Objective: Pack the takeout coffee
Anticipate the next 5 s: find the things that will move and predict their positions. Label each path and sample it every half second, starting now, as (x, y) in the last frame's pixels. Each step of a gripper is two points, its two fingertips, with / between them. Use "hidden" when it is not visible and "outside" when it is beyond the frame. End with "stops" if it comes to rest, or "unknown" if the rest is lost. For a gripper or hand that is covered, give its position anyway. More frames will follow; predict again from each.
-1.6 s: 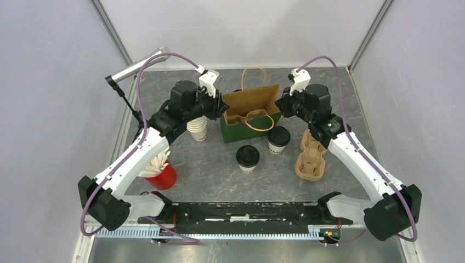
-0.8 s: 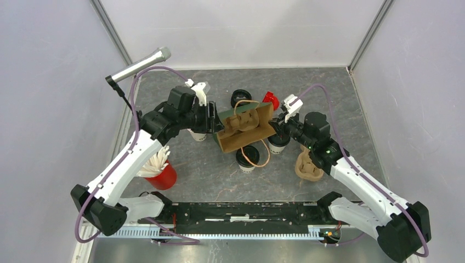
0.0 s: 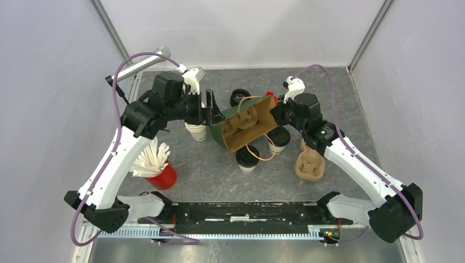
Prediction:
green paper bag: (244, 124) (247, 125) (251, 127) (254, 129) (251, 127) (247, 120) (242, 110) stops
brown pulp cup carrier: (239, 122) (241, 122) (243, 123) (245, 123) (244, 121) (241, 117) (238, 110) stops
robot's left gripper: (209, 117)/(225, 119) (220, 150)/(233, 160) (223, 149)/(236, 158) (220, 144)/(233, 152) (214, 139)/(227, 144) (214, 129)/(230, 135) (219, 142)/(233, 153) (232, 149)/(246, 164) (241, 149)/(255, 165) (245, 146)/(258, 162) (247, 146)/(258, 160)
robot's right gripper: (271, 110)/(272, 110) (272, 105)/(272, 105) (271, 107)/(273, 106) (271, 113)/(275, 112) (271, 125)/(275, 122) (267, 107)/(267, 107) (263, 97)/(263, 97) stops

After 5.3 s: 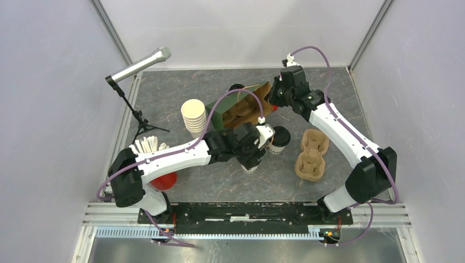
green paper bag: (239, 108) (239, 108) (238, 103) (237, 99) (237, 99) (237, 99) (238, 100) (240, 103) (241, 107) (239, 113) (238, 114)
brown pulp cup carrier: (238, 110) (238, 110) (236, 105) (234, 100) (235, 100) (235, 100) (236, 101) (239, 104) (241, 108) (242, 111) (240, 111)
white coffee cup with black lid: (250, 159) (251, 159) (251, 159) (251, 159) (251, 159) (251, 159) (248, 155) (240, 141) (235, 129) (236, 125) (233, 131)
robot's left gripper: (244, 148)/(255, 161) (241, 147)/(254, 163) (245, 147)/(258, 163) (247, 147)/(259, 164) (245, 143)/(257, 160) (247, 146)/(258, 163) (247, 148)/(257, 162) (235, 142)/(245, 158) (220, 112)/(236, 128) (227, 113)/(242, 129) (219, 117)/(232, 135)
robot's right gripper: (266, 98)/(266, 98) (266, 98)/(266, 98) (263, 89)/(263, 89) (262, 86)/(262, 86) (262, 86)/(262, 86) (262, 86)/(262, 86) (262, 86)/(262, 86) (264, 96)/(264, 96) (265, 105)/(265, 105) (264, 113)/(264, 113) (264, 114)/(264, 114)

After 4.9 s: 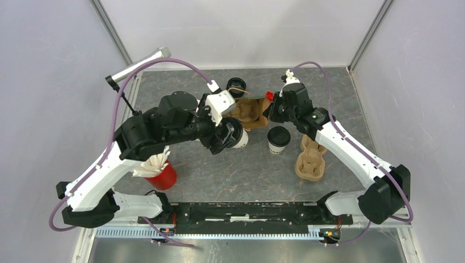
green paper bag: (238, 113) (238, 114) (239, 120) (240, 125) (241, 127) (243, 128) (244, 130) (244, 134) stops
white coffee cup with black lid: (234, 134) (230, 121) (237, 130) hidden hidden hidden hidden hidden hidden hidden hidden
robot's left gripper: (222, 121)/(235, 139) (215, 108)/(230, 126) (226, 110)/(237, 129) (231, 119)/(236, 140) (231, 119)/(233, 138) (235, 117)/(238, 137) (240, 124)/(240, 144) (236, 128)/(236, 148) (239, 130)/(240, 151) stops
robot's right gripper: (264, 113)/(264, 113) (264, 115)/(264, 115) (263, 116)/(263, 116) (263, 120)/(263, 120) (261, 124)/(261, 124) (261, 125)/(261, 125) (265, 128)/(265, 128) (267, 131)/(267, 131) (269, 127)/(269, 127) (270, 127)/(274, 125) (271, 133)/(278, 131)

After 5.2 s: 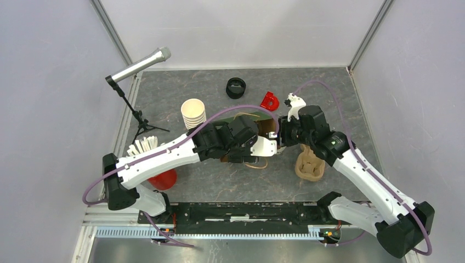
robot's left gripper: (241, 132)/(241, 152) (239, 126)/(239, 145) (238, 123)/(237, 142) (235, 127)/(234, 146) (232, 126)/(232, 144) (233, 124)/(233, 142) (236, 137)/(236, 156) (235, 140)/(236, 160) (234, 142)/(235, 161) (234, 141)/(235, 160) (240, 134)/(239, 153)
robot's right gripper: (271, 137)/(276, 135) (273, 135)/(273, 135) (269, 135)/(269, 135) (268, 136)/(268, 136) (267, 137)/(267, 137) (267, 139)/(267, 139) (269, 141)/(269, 141) (271, 137)/(275, 135) (269, 130)/(275, 128) (272, 127)/(272, 127) (272, 131)/(272, 131)

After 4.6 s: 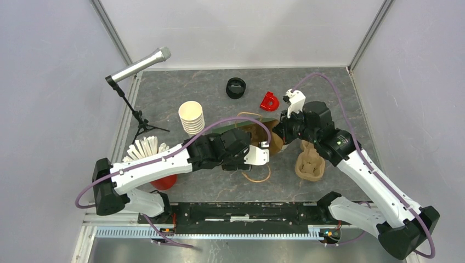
robot's left gripper: (236, 139)/(236, 158) (239, 135)/(239, 154) (236, 137)/(235, 155) (236, 135)/(235, 153) (235, 134)/(234, 152) (237, 132)/(236, 150) (238, 131)/(237, 149) (239, 128)/(236, 145) (242, 125)/(239, 143) (237, 129)/(235, 147) (236, 132)/(234, 149)
robot's right gripper: (273, 129)/(273, 129) (272, 132)/(272, 132) (271, 135)/(271, 135) (270, 136)/(270, 136) (269, 135)/(270, 135) (271, 143)/(276, 141) (275, 142)/(279, 140) (274, 141)/(274, 141) (270, 141)/(270, 141) stops

